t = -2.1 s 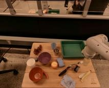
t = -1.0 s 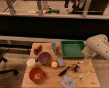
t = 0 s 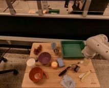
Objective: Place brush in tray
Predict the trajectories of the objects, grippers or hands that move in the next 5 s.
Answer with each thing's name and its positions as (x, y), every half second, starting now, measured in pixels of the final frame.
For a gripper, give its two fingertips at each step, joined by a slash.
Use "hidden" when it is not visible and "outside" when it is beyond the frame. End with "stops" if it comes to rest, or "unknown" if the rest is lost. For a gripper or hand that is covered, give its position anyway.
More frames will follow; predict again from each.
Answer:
robot's right gripper: (86, 64)/(82, 52) (86, 64)/(82, 52) (85, 64)/(82, 52) (85, 64)/(82, 52) (85, 64)/(82, 52) (86, 65)/(82, 52) (86, 68)/(83, 55) (83, 71)/(80, 58) (81, 74)/(77, 61) (78, 77)/(74, 63) (74, 75)/(70, 61)

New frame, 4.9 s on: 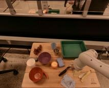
black-handled brush: (69, 70) (69, 70) (69, 70) (69, 70) (69, 70) (69, 70) (69, 70) (69, 70) (69, 71) (70, 70) (71, 68)
robot's right gripper: (74, 75)/(70, 62) (72, 76)/(68, 63) (71, 77)/(67, 64) (69, 77)/(65, 64) (68, 75)/(64, 63) (68, 74)/(64, 62) (70, 73)/(67, 62) (68, 70)/(67, 65) (68, 68)/(68, 67) (69, 67)/(69, 66) (70, 65)/(70, 64)

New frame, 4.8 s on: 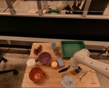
black-handled brush: (71, 69) (72, 66) (69, 61) (66, 57) (65, 53) (66, 50) (68, 49) (71, 49) (73, 49) (74, 49) (73, 50)
robot's right gripper: (69, 66)/(69, 65) (71, 62)/(70, 61) (68, 57)/(68, 57) (64, 54)/(64, 53) (64, 49)/(63, 49) (65, 47)/(64, 47) (67, 44)/(67, 44) (71, 44)/(71, 43) (72, 46)/(72, 45) (73, 48)/(72, 45) (74, 51)/(72, 42)

